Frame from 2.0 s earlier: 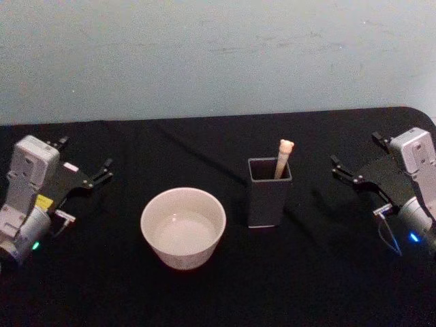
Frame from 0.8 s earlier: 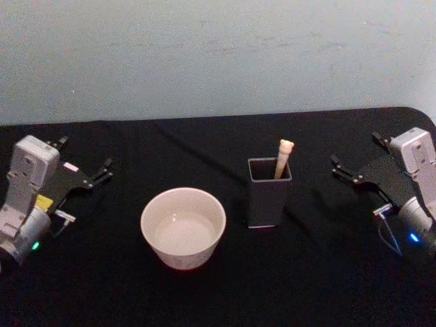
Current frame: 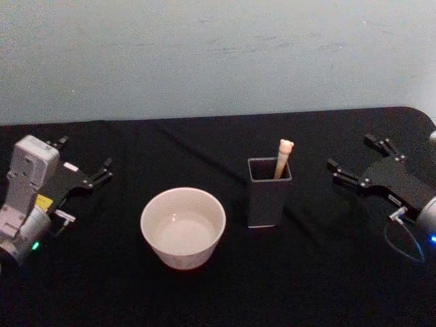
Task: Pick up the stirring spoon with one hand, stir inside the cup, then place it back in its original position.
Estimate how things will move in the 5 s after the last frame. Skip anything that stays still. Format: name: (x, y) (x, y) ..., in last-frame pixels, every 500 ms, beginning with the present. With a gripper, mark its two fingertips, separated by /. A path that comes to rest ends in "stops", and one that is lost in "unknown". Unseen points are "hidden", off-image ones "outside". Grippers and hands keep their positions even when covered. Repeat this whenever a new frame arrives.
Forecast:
robot's right gripper: (333, 162)/(369, 138) (314, 179)/(345, 153) (294, 177)/(324, 152) (277, 165)/(305, 140) (269, 158)/(297, 134) (266, 158)/(293, 135) (267, 158)/(294, 135) (267, 158)/(294, 135) (269, 155)/(291, 136) (276, 150)/(285, 142) (278, 149)/(284, 143)

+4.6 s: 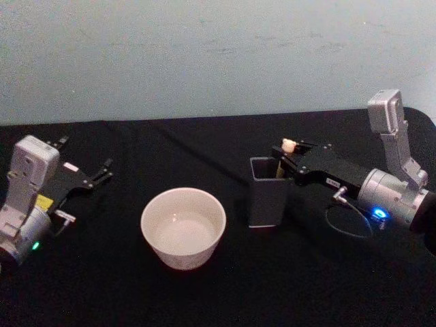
metal spoon with bear-shaped handle: (278, 178) (279, 173) (279, 169) (283, 147) (275, 122) (251, 127) (223, 162) (195, 197) (178, 202) (164, 199) (187, 181)
robot's right gripper: (277, 149)/(284, 143) (278, 149)/(284, 143) (279, 140)/(285, 135) (287, 111)/(293, 107) (285, 77)/(291, 73) (240, 90)/(246, 84) (200, 136)/(205, 128) (180, 169)/(185, 161) (159, 184)/(163, 175) (148, 173)/(153, 164) (170, 154)/(175, 146)

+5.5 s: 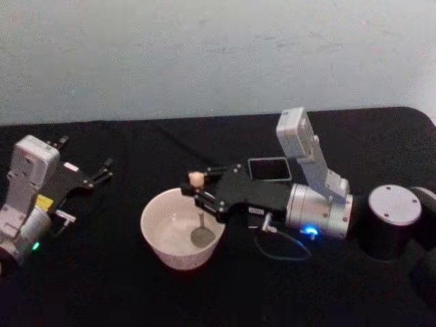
metal spoon with bear-shaped handle: (200, 211) (177, 226) (166, 207) (182, 198) (194, 208) (193, 214) (178, 208) (177, 209) (185, 214) (193, 219) (174, 207)
robot's right gripper: (185, 186)/(190, 177) (162, 204)/(167, 195) (150, 182)/(155, 174) (174, 171)/(179, 164) (190, 185)/(195, 177) (185, 198)/(189, 190) (164, 197)/(168, 188) (172, 163)/(178, 155) (195, 177)/(199, 169) (183, 195)/(187, 186) (163, 182)/(168, 175)

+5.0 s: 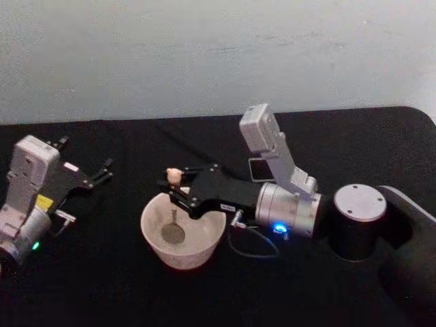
metal spoon with bear-shaped handle: (174, 207) (192, 194) (202, 206) (202, 191) (213, 165) (234, 134) (270, 120) (289, 130) (283, 146) (279, 165) (277, 174)
robot's right gripper: (163, 182)/(168, 175) (183, 168)/(189, 161) (193, 179)/(198, 171) (192, 167)/(198, 161) (207, 134)/(213, 129) (237, 94)/(243, 91) (280, 80)/(286, 78) (295, 95)/(301, 92) (287, 112)/(293, 109) (282, 132)/(288, 129) (279, 145)/(285, 142)

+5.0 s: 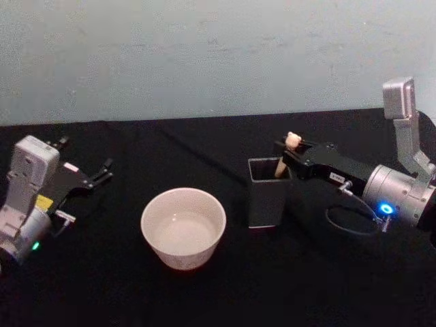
robot's right gripper: (279, 145)/(285, 142) (278, 151)/(284, 147) (279, 151)/(285, 147) (276, 151)/(286, 145) (269, 155)/(292, 141) (283, 121)/(314, 109) (312, 114)/(351, 104) (307, 157)/(345, 144) stops

